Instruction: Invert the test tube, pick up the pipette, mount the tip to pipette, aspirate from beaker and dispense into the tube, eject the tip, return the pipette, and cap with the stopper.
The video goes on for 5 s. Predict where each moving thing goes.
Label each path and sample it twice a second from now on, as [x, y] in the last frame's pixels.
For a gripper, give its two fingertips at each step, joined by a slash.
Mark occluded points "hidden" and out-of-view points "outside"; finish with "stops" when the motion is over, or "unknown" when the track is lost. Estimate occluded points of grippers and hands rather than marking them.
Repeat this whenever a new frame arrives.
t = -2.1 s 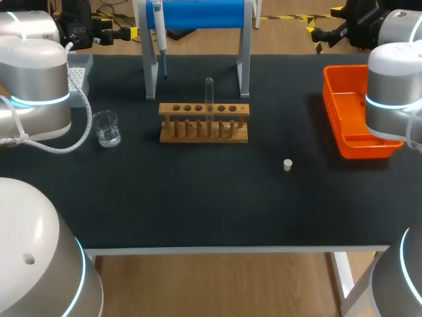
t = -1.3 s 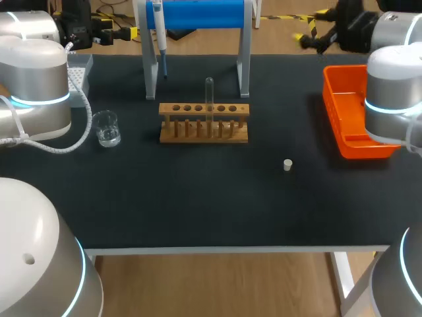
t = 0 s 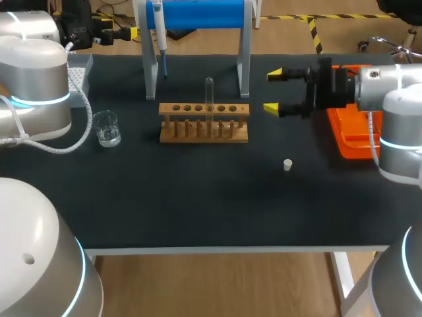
robot's left gripper: [115, 23]/[136, 30] [152, 66]/[173, 82] [161, 98]/[186, 115] [158, 96]/[181, 115] [161, 93]/[181, 112] stops
robot's right gripper: [262, 105]/[265, 79] [262, 105]/[265, 79] [262, 105]/[265, 79] [262, 105]/[265, 79] [262, 105]/[265, 79] [256, 103]/[258, 75] [229, 95]/[229, 71] [221, 95]/[220, 74] [214, 100]/[213, 78] [204, 99]/[203, 81] [200, 98]/[200, 83]

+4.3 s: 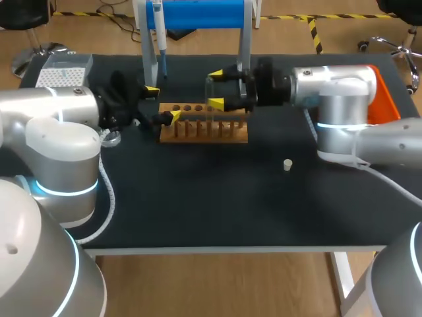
clear glass test tube: [210, 106] [210, 106] [210, 105] [210, 103] [210, 100] [210, 97] [210, 93] [211, 87] [215, 79] [225, 77] [226, 79]
robot's right gripper: [207, 101]/[206, 79] [201, 99]/[200, 83] [200, 96]/[199, 85] [201, 92]/[201, 87] [201, 90]/[201, 85] [200, 85]/[199, 80] [201, 77]/[201, 72] [201, 72]/[201, 67] [205, 60]/[205, 55] [213, 60]/[213, 54] [214, 54]/[215, 53]

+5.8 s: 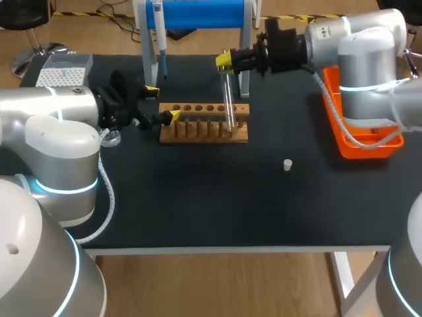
clear glass test tube: [228, 90] [233, 89] [235, 92] [237, 95] stops
robot's left gripper: [160, 92]/[178, 112] [159, 92]/[178, 111] [159, 92]/[178, 111] [159, 92]/[178, 111] [160, 91]/[179, 111] [177, 79]/[192, 109] [179, 77]/[188, 113] [180, 84]/[190, 118] [202, 92]/[205, 122] [208, 94]/[208, 120] [218, 96]/[217, 122]
robot's right gripper: [214, 62]/[215, 67] [217, 63]/[217, 71] [222, 67]/[221, 74] [223, 70]/[222, 77] stops

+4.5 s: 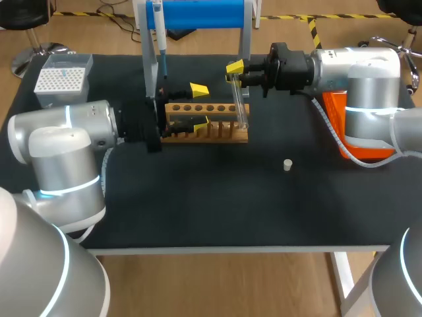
robot's left gripper: [208, 94]/[208, 120] [218, 96]/[217, 122] [242, 96]/[238, 122] [247, 95]/[242, 122] [249, 94]/[243, 121] [249, 99]/[245, 117] [250, 102]/[247, 116] [249, 106]/[247, 112] stops
robot's right gripper: [224, 71]/[224, 77] [224, 71]/[224, 77] [224, 71]/[224, 77] [224, 71]/[224, 77] [224, 71]/[224, 77] [224, 71]/[224, 77] [224, 71]/[224, 77] [224, 70]/[223, 76] [225, 62]/[223, 85] [242, 64]/[240, 81] [251, 75]/[250, 79]

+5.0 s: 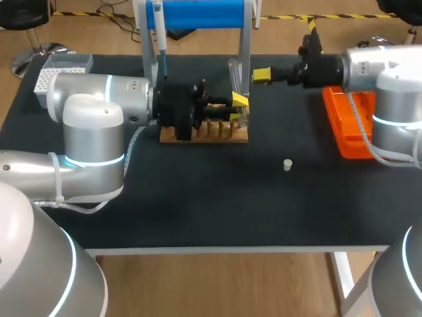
clear glass test tube: [238, 94] [238, 94] [238, 94] [238, 94] [238, 94] [238, 94] [238, 94] [233, 90] [229, 84] [228, 80] [223, 76]
robot's left gripper: [248, 106]/[247, 112] [248, 106]/[247, 112] [248, 106]/[247, 112] [248, 106]/[247, 112] [248, 106]/[247, 112] [248, 106]/[247, 112] [248, 106]/[247, 112] [246, 104]/[245, 110] [236, 81]/[236, 89] [237, 76]/[236, 85] [233, 66]/[232, 74]
robot's right gripper: [251, 75]/[250, 79] [263, 94]/[265, 86] [255, 119]/[262, 98] [244, 131]/[256, 108] [241, 133]/[253, 111] [240, 135]/[250, 113] stops

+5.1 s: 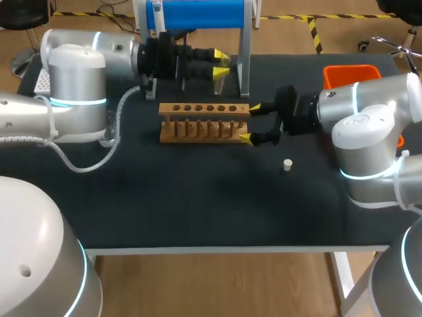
clear glass test tube: [222, 75] [216, 75] [212, 73] [210, 68] [209, 65] [208, 72] [207, 77] [207, 79] [207, 81] [208, 83] [208, 85]
robot's left gripper: [231, 61]/[230, 69] [223, 57]/[224, 63] [222, 57]/[223, 62] [214, 49]/[215, 53] [215, 43]/[216, 48] [214, 52]/[214, 57] [211, 58]/[212, 63] [212, 62]/[213, 67] [213, 64]/[214, 68] stops

